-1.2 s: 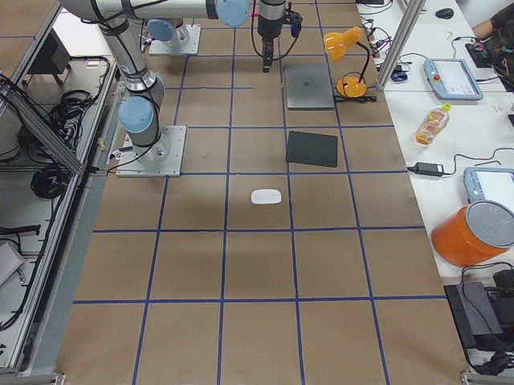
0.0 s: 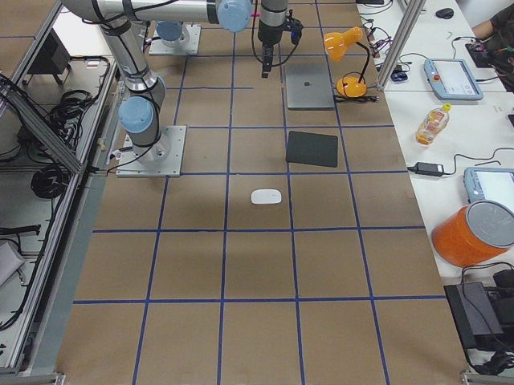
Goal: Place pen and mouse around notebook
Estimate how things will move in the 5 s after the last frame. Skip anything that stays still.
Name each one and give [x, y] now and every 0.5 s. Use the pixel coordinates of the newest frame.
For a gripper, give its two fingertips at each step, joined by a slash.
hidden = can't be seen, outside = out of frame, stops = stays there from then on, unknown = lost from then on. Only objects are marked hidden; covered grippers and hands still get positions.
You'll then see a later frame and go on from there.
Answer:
pink pen: [260, 14] [260, 14] [260, 14] [260, 14] [260, 14] [262, 9] [264, 1] [264, 8] [262, 31] [260, 58] [258, 82]
robot's left gripper: outside outside [268, 1]/[269, 10] [267, 9]/[268, 16] [267, 13]/[267, 15] [267, 11]/[267, 13] [271, 1]/[272, 2] [271, 3]/[273, 4] [267, 26]/[269, 27] [267, 54]/[270, 55] [258, 76]/[261, 77]
robot's right gripper: [266, 66]/[265, 82] [274, 106]/[270, 125] [279, 154]/[277, 175] [271, 175]/[271, 197] [272, 184]/[274, 204] [275, 185]/[276, 206] [272, 187]/[273, 207] [267, 186]/[268, 206] [268, 188]/[269, 208] stops

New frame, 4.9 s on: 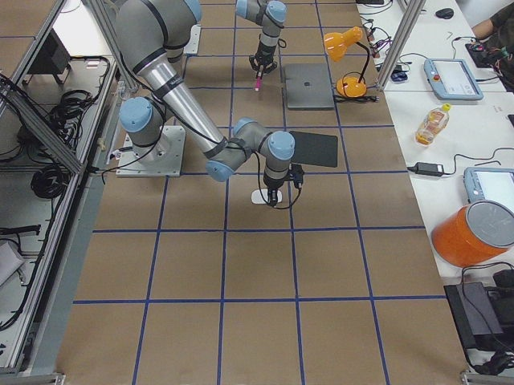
white computer mouse: [267, 197] [279, 185] [292, 174] [305, 162] [318, 148] stops
robot's left gripper: [259, 75]/[262, 75] [257, 80]/[262, 81] [255, 59]/[271, 67] [259, 27]/[268, 38] [266, 4]/[268, 15] outside/[274, 2] outside stops
robot's right gripper: [269, 191]/[270, 204] [273, 190]/[274, 203] [289, 175]/[290, 188] [311, 155]/[311, 167] [326, 141]/[326, 151] [324, 137]/[324, 148] [324, 132]/[324, 148] [312, 107]/[312, 124] [283, 74]/[283, 90] [272, 62]/[271, 78] [272, 60]/[270, 76]

